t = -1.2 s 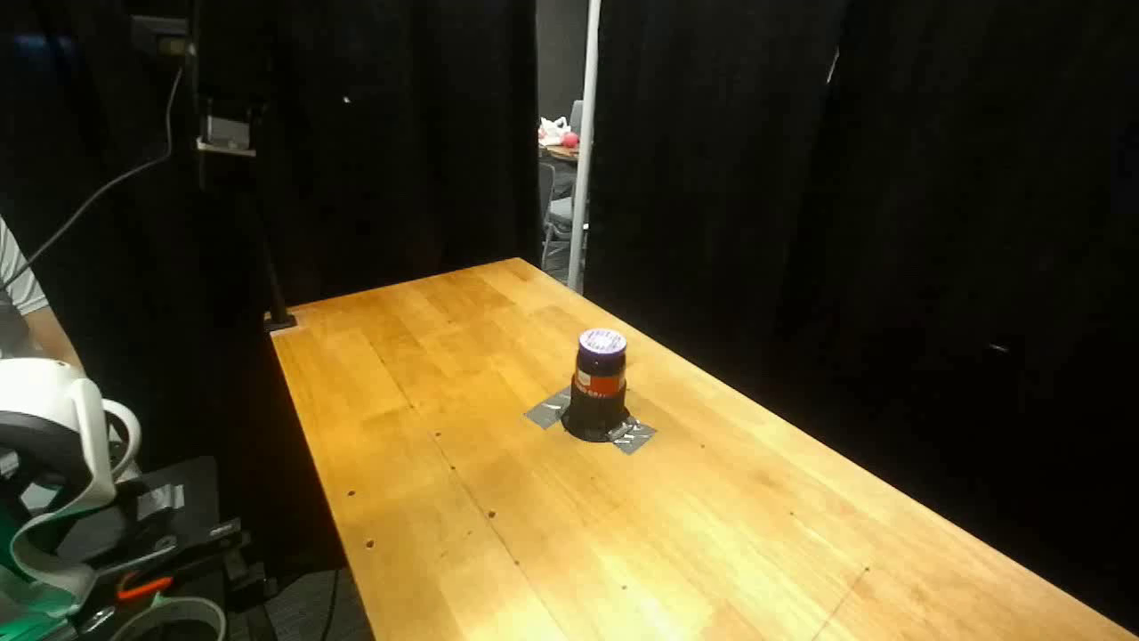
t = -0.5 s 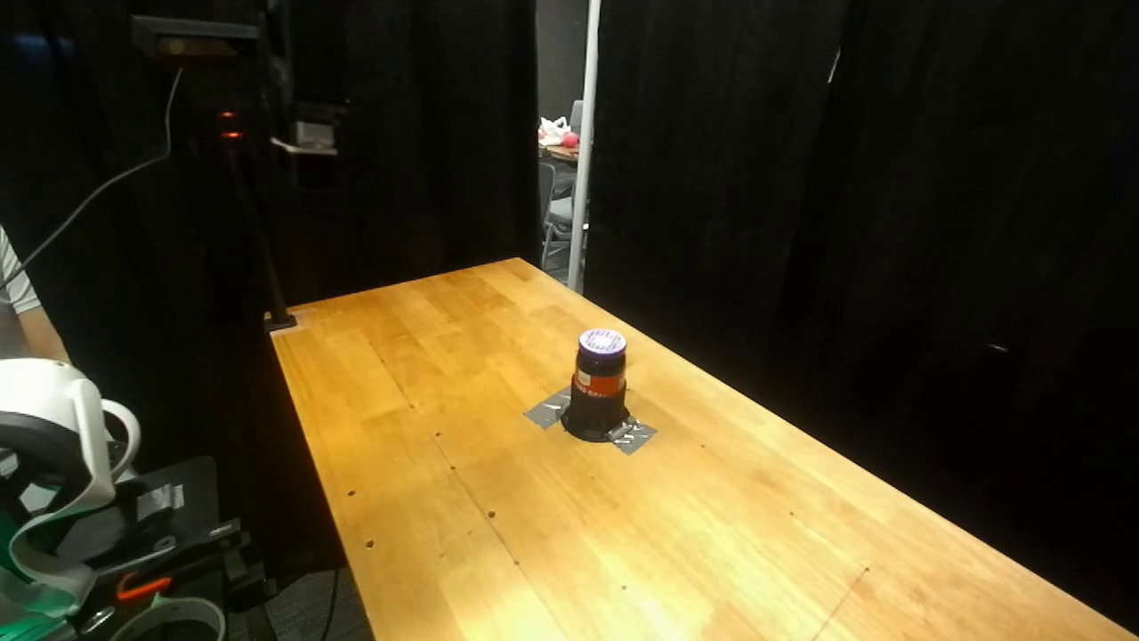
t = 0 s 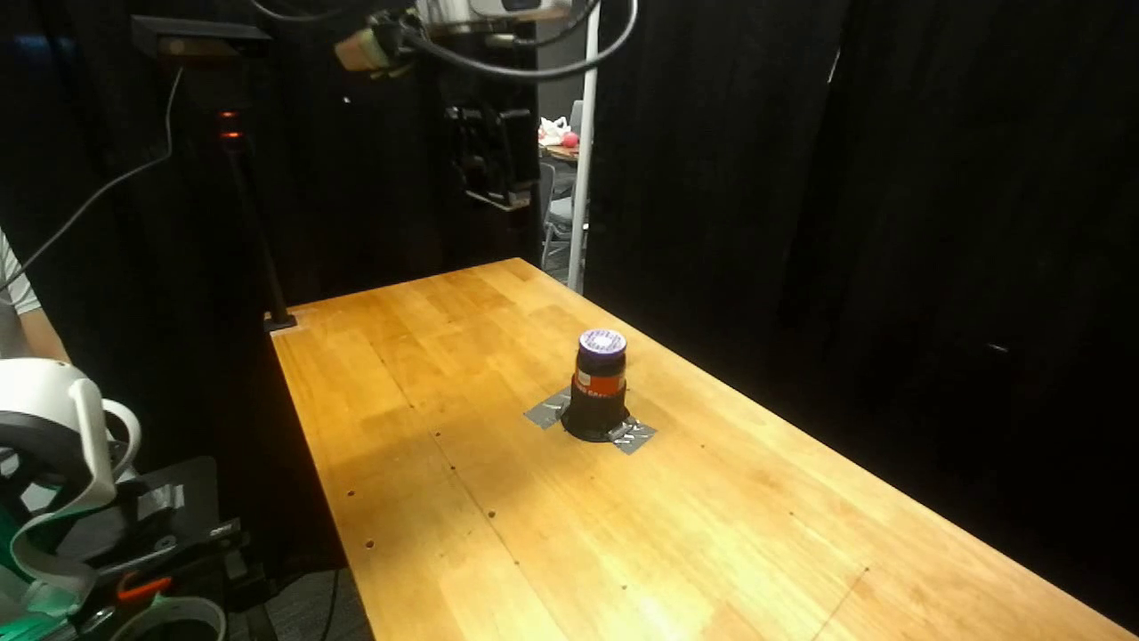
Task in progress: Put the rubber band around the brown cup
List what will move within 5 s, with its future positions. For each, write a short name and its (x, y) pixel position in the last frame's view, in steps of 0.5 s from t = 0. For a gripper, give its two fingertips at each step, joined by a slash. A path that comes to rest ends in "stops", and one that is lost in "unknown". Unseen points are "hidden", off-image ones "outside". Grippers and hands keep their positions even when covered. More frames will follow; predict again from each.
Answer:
rubber band: (491, 201) (586, 265) (604, 302) (612, 328) (612, 343) (609, 355) (598, 355) stops
gripper: (521, 226)/(484, 209) (611, 285)/(578, 265) (627, 322)/(598, 298) (633, 345)/(606, 320) (642, 367)/(617, 339) (634, 376)/(611, 347) (598, 373)/(573, 344) (568, 384)/(547, 356) (550, 379)/(543, 370) (551, 370)/(548, 366) (568, 363)/(565, 359)

